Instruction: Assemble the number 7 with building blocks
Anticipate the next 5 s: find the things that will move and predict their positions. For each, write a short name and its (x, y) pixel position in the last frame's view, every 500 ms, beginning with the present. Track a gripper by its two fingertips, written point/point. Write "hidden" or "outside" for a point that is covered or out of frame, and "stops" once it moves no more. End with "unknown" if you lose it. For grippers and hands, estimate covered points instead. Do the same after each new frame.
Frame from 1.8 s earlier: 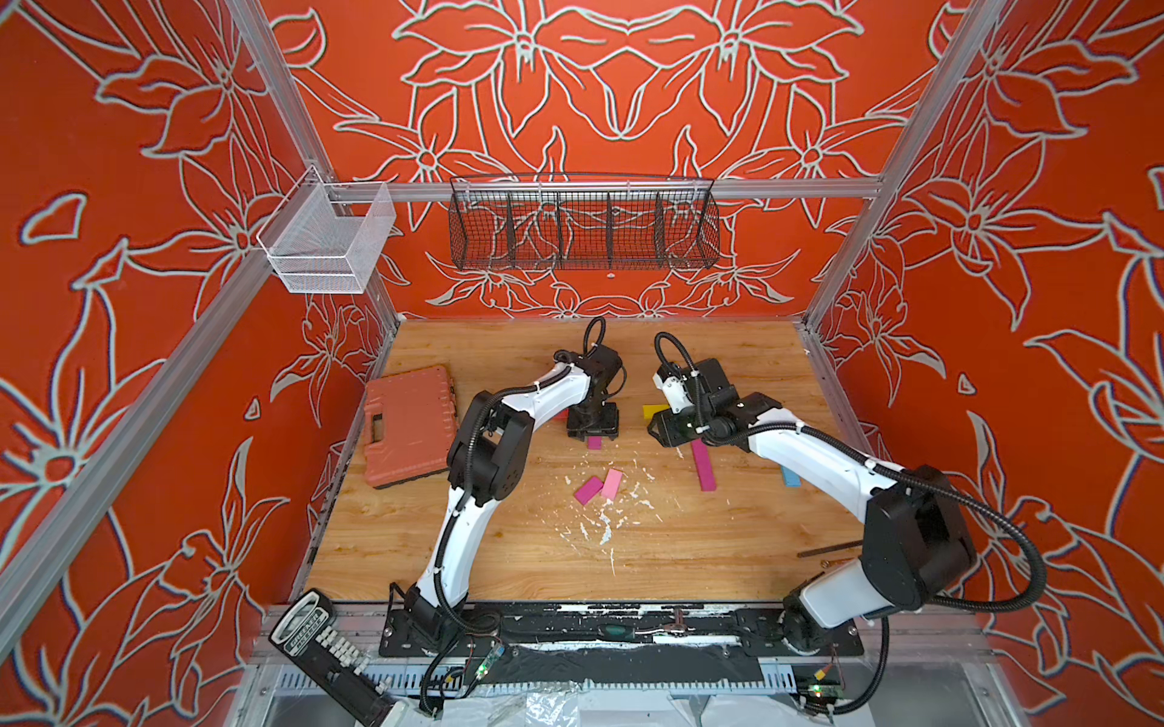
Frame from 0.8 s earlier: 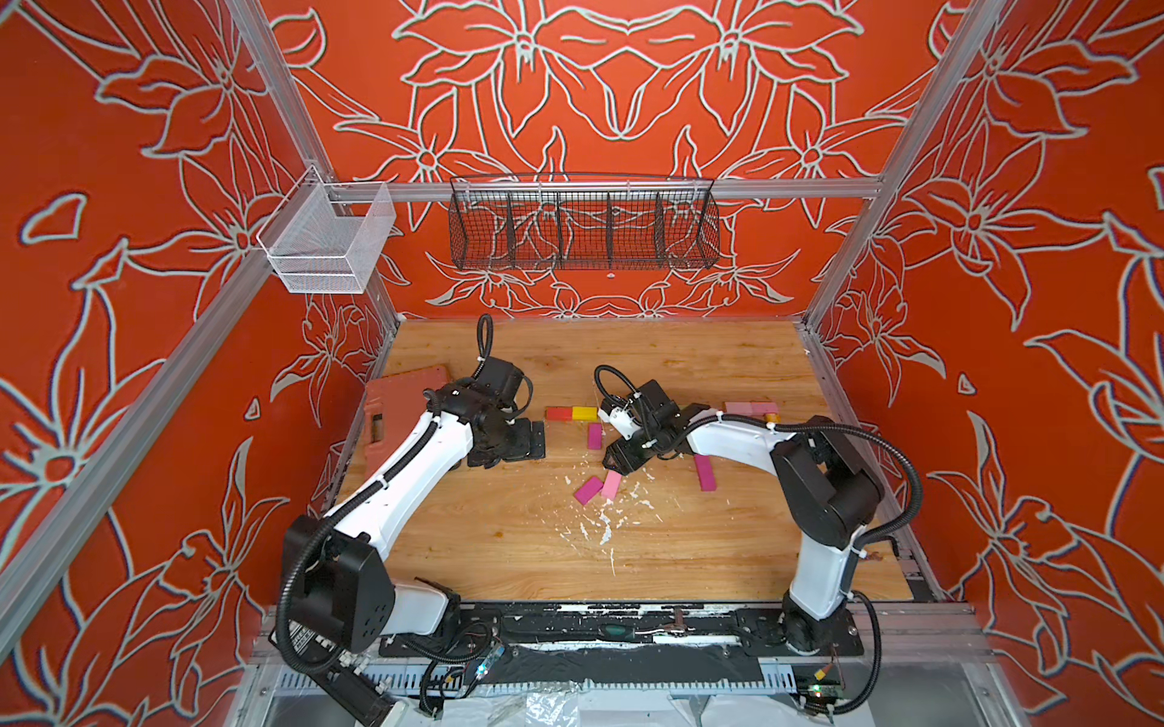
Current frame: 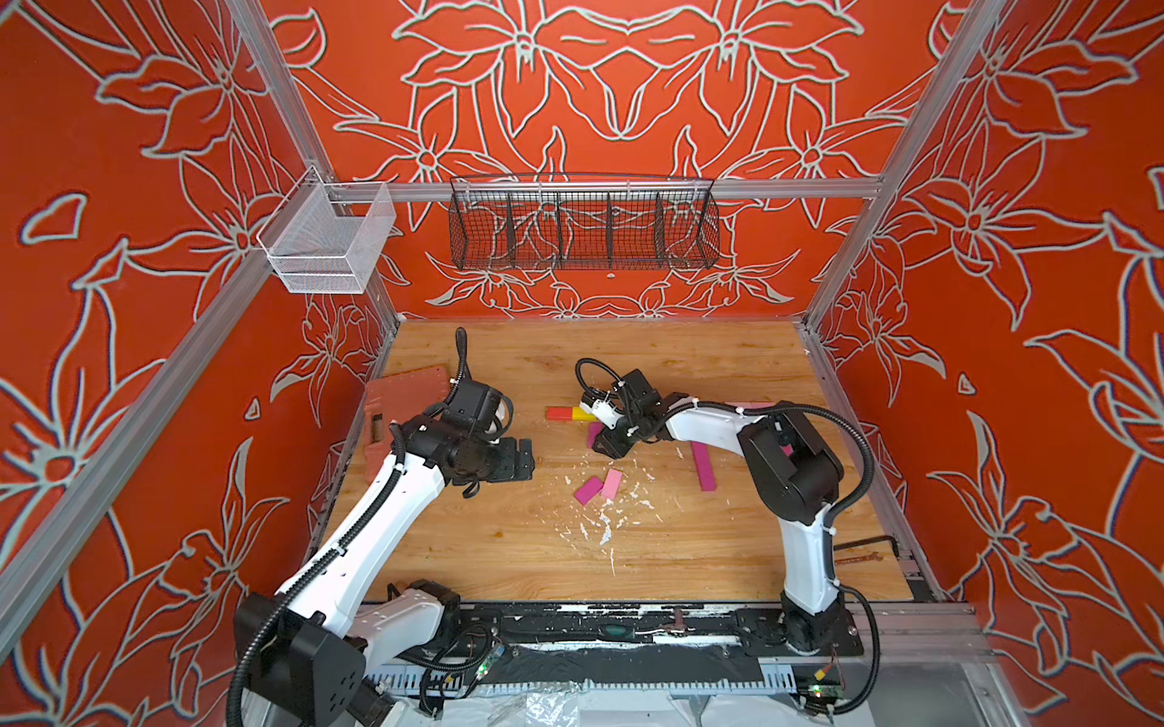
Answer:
left gripper: (529, 476)/(529, 445) (529, 476)/(527, 445) (529, 476)/(527, 445) (529, 476)/(527, 445) (547, 479)/(545, 449) (564, 483)/(562, 454) (565, 488)/(564, 459) (564, 489)/(564, 460) (566, 490)/(566, 461) (568, 492)/(568, 463) (571, 489)/(580, 476)
right gripper: (595, 443)/(606, 454) (593, 442)/(604, 453) (591, 440)/(602, 451) (591, 438)/(602, 449) (600, 436)/(611, 447) (609, 435)/(620, 446) (605, 436)/(616, 447) (600, 435)/(610, 446) (598, 436)/(609, 447) (597, 437)/(608, 448) (619, 435)/(631, 449)

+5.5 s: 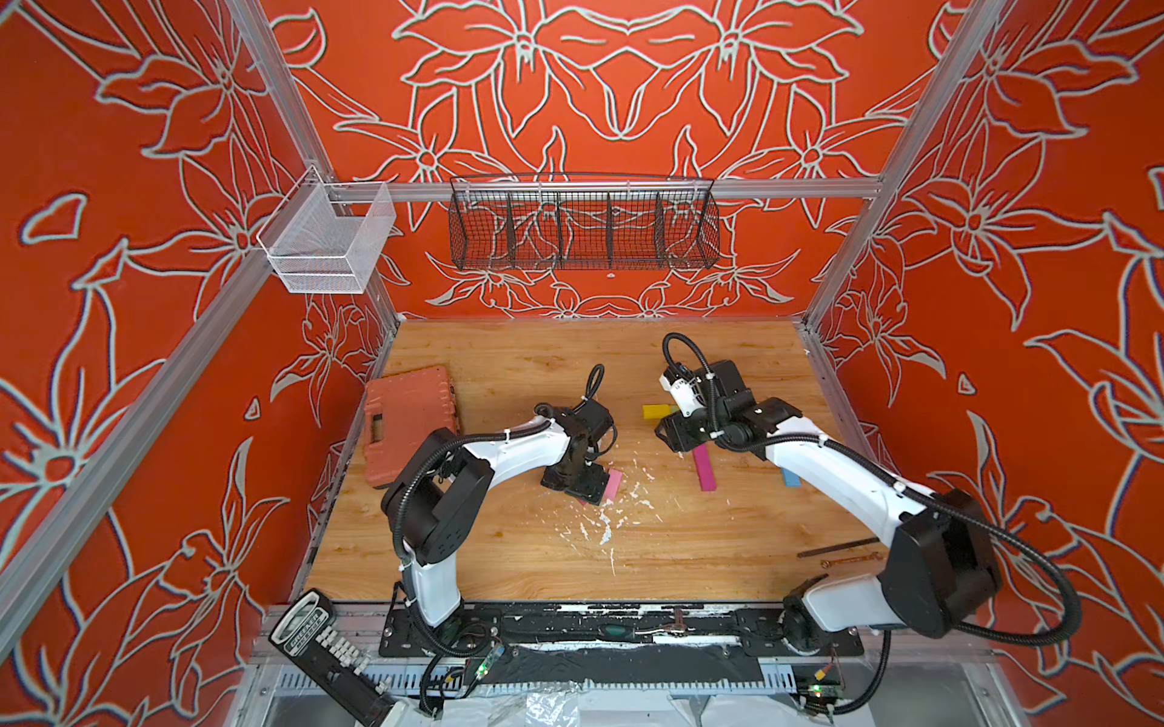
magenta block: (587, 489) (588, 487) (592, 478) (591, 467) (594, 467) (593, 463) (593, 462) (593, 462) hidden hidden hidden
left gripper: (575, 483)/(598, 498) (579, 483)/(596, 494) (583, 474)/(601, 481) (581, 465)/(601, 468) (583, 465)/(603, 467) (581, 461)/(603, 461) (572, 459)/(604, 458) (560, 459)/(591, 459) (587, 483)/(615, 491) (600, 485)/(622, 493) (604, 487)/(622, 493)
right gripper: (657, 431)/(669, 449) (664, 431)/(677, 449) (662, 431)/(677, 449) (661, 434)/(677, 452) (657, 434)/(675, 453) (653, 438)/(673, 456) (650, 441)/(671, 459) (648, 455)/(665, 471) (648, 467)/(662, 483) (651, 462)/(669, 482) (653, 462)/(673, 483)

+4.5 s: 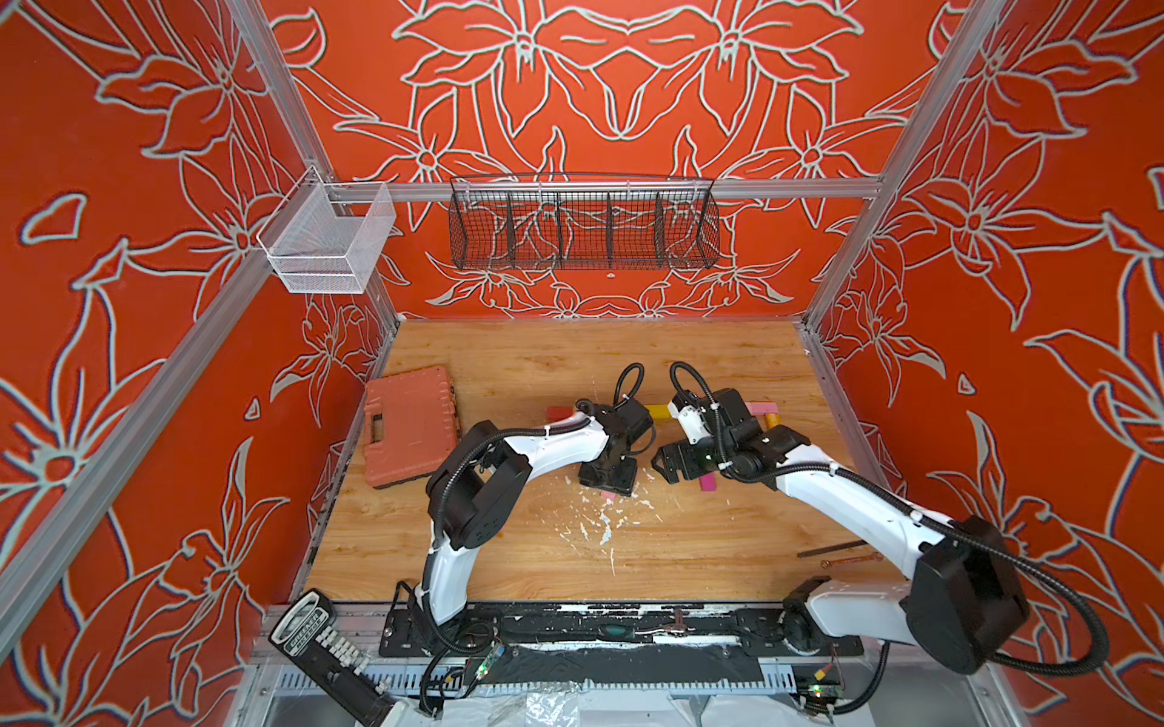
left gripper: (600, 485)/(622, 493) (604, 487)/(622, 493) (592, 495)/(610, 498) (586, 498)/(606, 500) (578, 495)/(591, 486) (570, 492)/(577, 473) (562, 489)/(562, 460) stops
right gripper: (651, 462)/(669, 482) (653, 462)/(673, 483) (645, 462)/(667, 482) (642, 465)/(666, 485) (629, 487)/(651, 505) (615, 509)/(635, 524) (602, 531)/(620, 543) (593, 507)/(609, 520) (591, 502)/(607, 514) stops

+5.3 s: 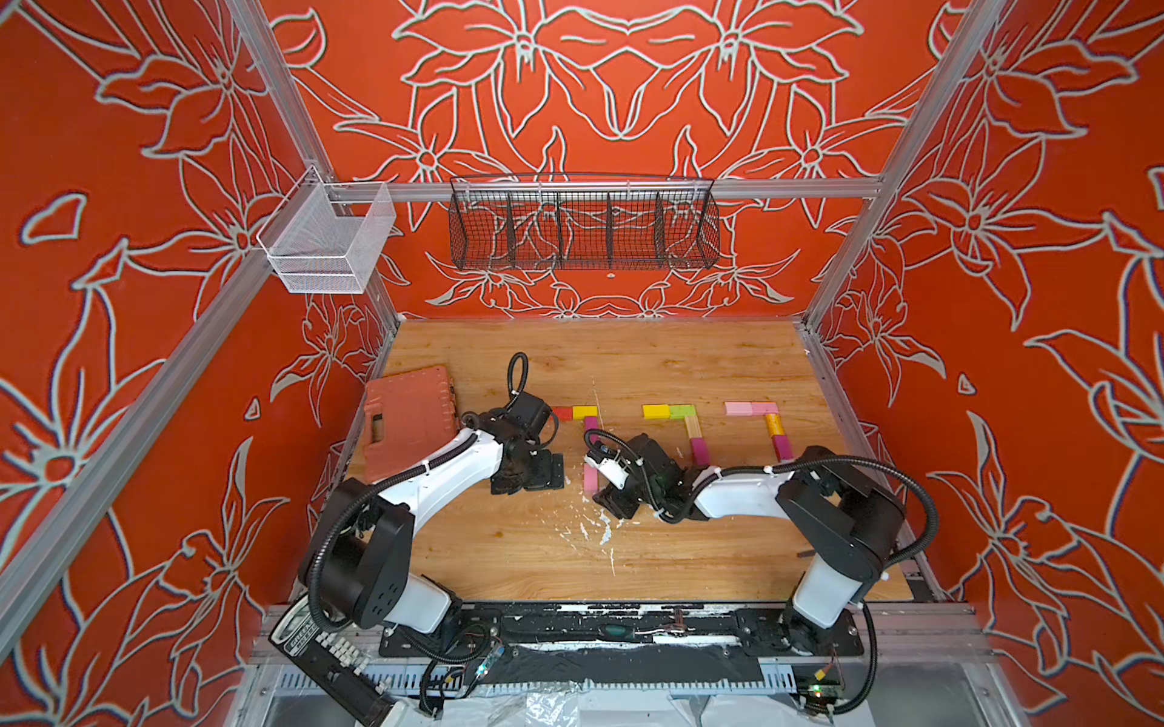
left gripper: (560, 487)/(560, 460) (563, 484)/(565, 466) (578, 482)/(581, 470) (581, 482)/(585, 471) (582, 482)/(586, 471) (583, 482)/(587, 471) (584, 482)/(587, 471) (573, 467)/(577, 457) (573, 445)/(576, 434) (579, 434)/(583, 423) (580, 431)/(584, 420)
right gripper: (593, 498)/(609, 511) (619, 484)/(633, 498) (622, 480)/(637, 495) (623, 479)/(638, 493) (624, 478)/(638, 493) (622, 478)/(637, 493) (623, 478)/(638, 493) (617, 455)/(632, 470) (612, 438)/(625, 453) stops

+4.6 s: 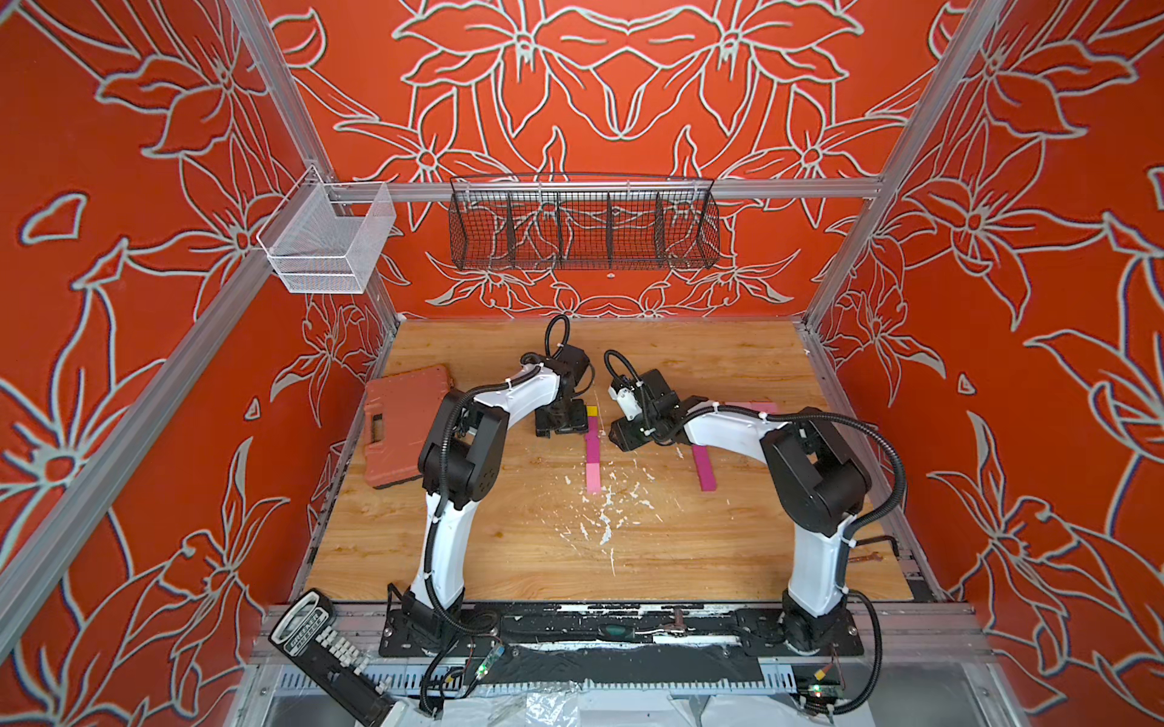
left gripper: (580, 433)/(584, 422) (580, 431)/(584, 420) (581, 431)/(585, 420) (582, 431)/(586, 420) (578, 431)/(581, 419) (555, 432)/(558, 413) (533, 433)/(535, 407) (511, 451)/(512, 424) (501, 465)/(501, 437) stops
right gripper: (609, 434)/(622, 447) (612, 434)/(623, 447) (613, 434)/(624, 447) (613, 434)/(624, 447) (614, 432)/(627, 446) (627, 421)/(642, 440) (640, 409)/(657, 434) (685, 413)/(693, 438) (716, 430)/(718, 454) (730, 429)/(730, 454) (733, 427)/(731, 453)

